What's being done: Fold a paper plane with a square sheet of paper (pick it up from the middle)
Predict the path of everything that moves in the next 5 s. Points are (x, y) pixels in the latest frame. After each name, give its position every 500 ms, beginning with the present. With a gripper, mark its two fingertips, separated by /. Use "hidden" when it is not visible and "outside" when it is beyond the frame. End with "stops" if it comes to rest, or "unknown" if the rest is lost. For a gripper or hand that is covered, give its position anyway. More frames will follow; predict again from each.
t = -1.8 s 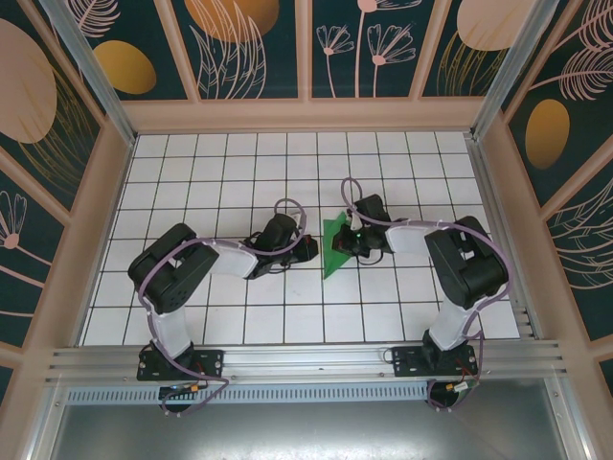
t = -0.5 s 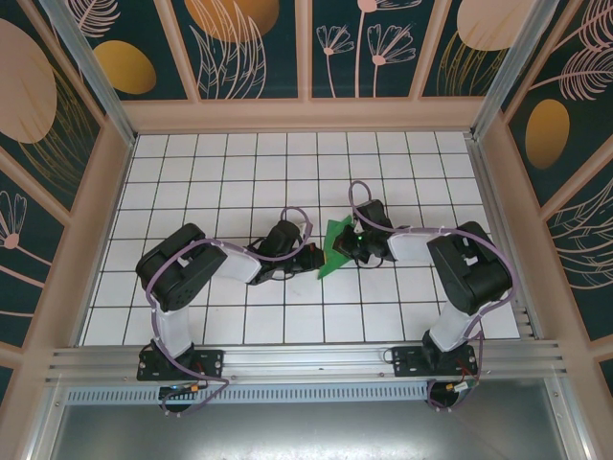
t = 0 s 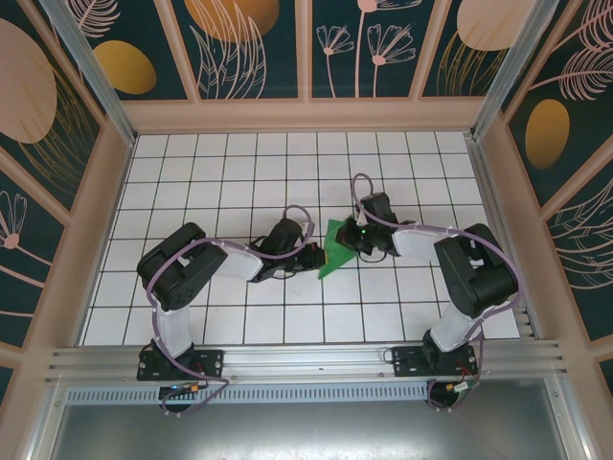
robot's left gripper: (325, 259)/(326, 259) (326, 259)/(326, 259) (326, 258)/(326, 258) (335, 242)/(335, 242) (334, 249)/(334, 249) (333, 250)/(333, 250) (332, 250)/(333, 250) (331, 251)/(332, 251) (328, 250)/(328, 250) stops
robot's right gripper: (337, 239)/(337, 239) (339, 231)/(340, 231) (346, 234)/(347, 234) (347, 234)/(347, 234) (347, 234)/(347, 234) (344, 231)/(344, 231) (339, 243)/(340, 243) (360, 222)/(361, 223) (342, 229)/(342, 229) (345, 225)/(345, 225) (356, 211)/(356, 211)

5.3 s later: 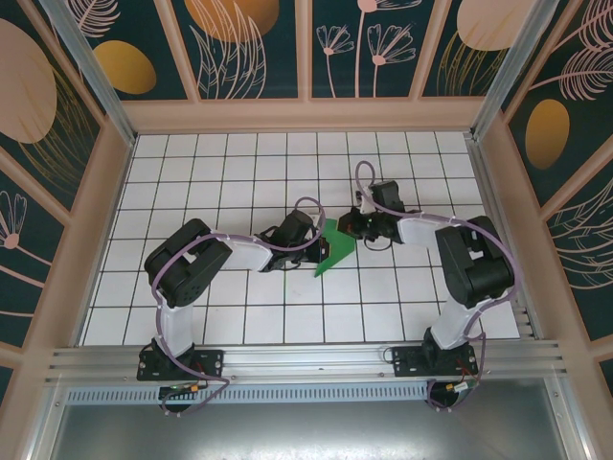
robot's left gripper: (326, 250)/(327, 250) (325, 251)/(326, 251) (326, 249)/(328, 249) (331, 259)/(334, 258) (327, 262)/(331, 261) (327, 256)/(333, 255) (328, 261)/(333, 261) (328, 264)/(332, 263) (327, 266)/(328, 266) (322, 276)/(322, 276) (311, 281)/(312, 281)

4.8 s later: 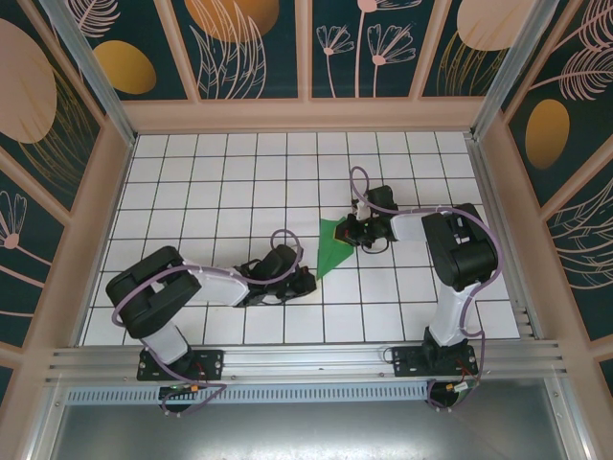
green folded paper: (334, 244) (334, 243) (334, 241) (334, 240) (333, 240) (332, 240) (332, 240) (335, 234) (340, 226) (345, 218) (330, 231)
robot's left gripper: (315, 285)/(315, 285) (316, 253)/(316, 252) (318, 262)/(318, 262) (317, 264)/(318, 264) (318, 264)/(318, 264) (318, 262)/(318, 262) (317, 264)/(318, 264) (317, 264)/(318, 264) (315, 267)/(316, 266) (312, 265)/(313, 265) (316, 252)/(317, 252)
robot's right gripper: (335, 238)/(335, 238) (335, 232)/(335, 233) (335, 232)/(336, 232) (333, 230)/(333, 230) (325, 249)/(325, 249) (324, 250)/(325, 251) (324, 250)/(324, 250) (320, 253)/(320, 253) (332, 231)/(332, 231) (331, 229)/(331, 229) (318, 245)/(318, 245)

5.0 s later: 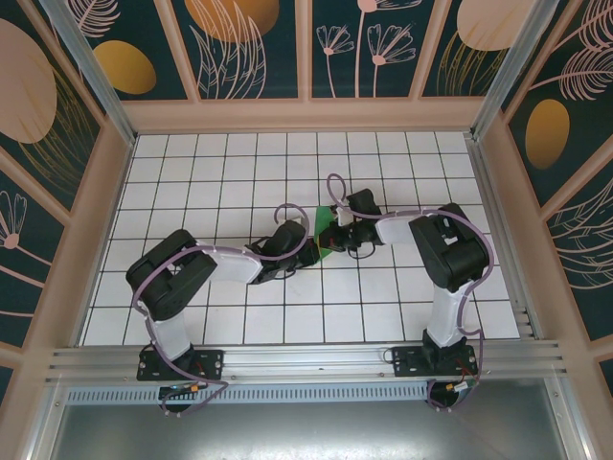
green folded paper: (330, 231) (330, 231) (330, 231) (330, 231) (330, 231) (329, 231) (329, 231) (329, 230) (327, 223) (321, 213) (313, 201)
robot's left gripper: (316, 252)/(317, 252) (316, 254)/(316, 254) (316, 255)/(317, 255) (317, 256)/(318, 256) (303, 246)/(322, 242) (283, 229)/(310, 220) (279, 232)/(307, 223) (275, 233)/(303, 223) (266, 240)/(291, 227) (289, 232)/(306, 220) (304, 228)/(313, 217)
robot's right gripper: (318, 245)/(318, 245) (320, 243)/(321, 243) (333, 222)/(334, 222) (347, 201)/(347, 201) (350, 210)/(359, 216) (333, 219)/(342, 226) (330, 213)/(338, 219) (324, 219)/(331, 224) (320, 233)/(321, 233) (315, 204)/(315, 204) (310, 203)/(310, 204)

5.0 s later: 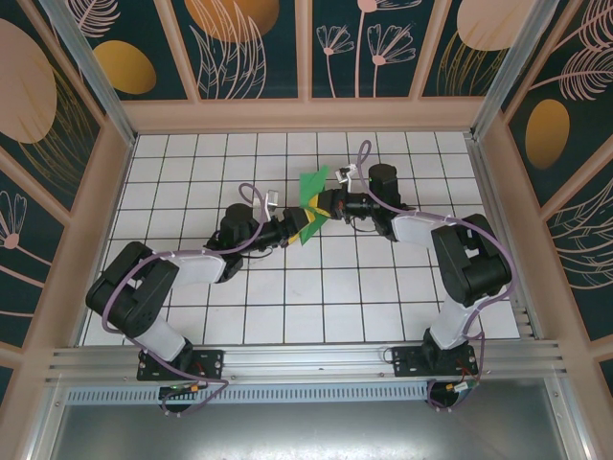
green folded paper: (313, 201) (312, 204) (295, 207) (257, 215) (251, 223) (252, 224) (255, 226) (264, 231) (290, 235) (298, 235) (300, 234)
robot's left gripper: (305, 228)/(313, 217) (307, 223)/(308, 222) (289, 220)/(289, 219) (240, 223)/(241, 222) (251, 225)/(275, 223) (211, 230)/(239, 216) (193, 246)/(219, 226) (200, 248)/(225, 230) (217, 244)/(240, 227) (237, 241)/(255, 225) (266, 250)/(278, 239)
robot's right gripper: (310, 203)/(310, 204) (310, 207)/(310, 208) (334, 191)/(345, 198) (344, 193)/(359, 199) (343, 197)/(357, 203) (278, 235)/(280, 235) (248, 235)/(249, 235) (257, 240)/(259, 240) (301, 247)/(310, 245) (298, 235)/(305, 237) (304, 239)/(310, 242)

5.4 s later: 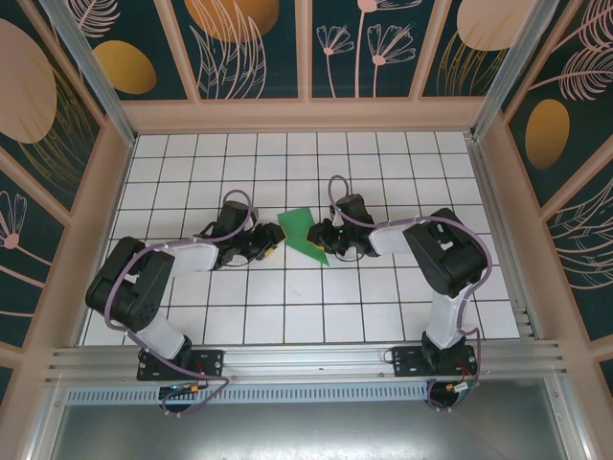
robot's left gripper: (276, 246)/(285, 237) (282, 242)/(291, 235) (288, 244)/(295, 238) (294, 238)/(299, 234) (296, 238)/(296, 238) (296, 234)/(297, 234) (296, 234)/(296, 234) (295, 235)/(295, 234) stops
robot's right gripper: (308, 239)/(313, 242) (309, 239)/(314, 243) (309, 240)/(313, 243) (308, 240)/(313, 243) (306, 228)/(322, 229) (307, 255)/(322, 242) (301, 255)/(312, 241) (301, 247)/(306, 241) (300, 250)/(305, 243) (299, 244)/(305, 236) (301, 241)/(302, 239)

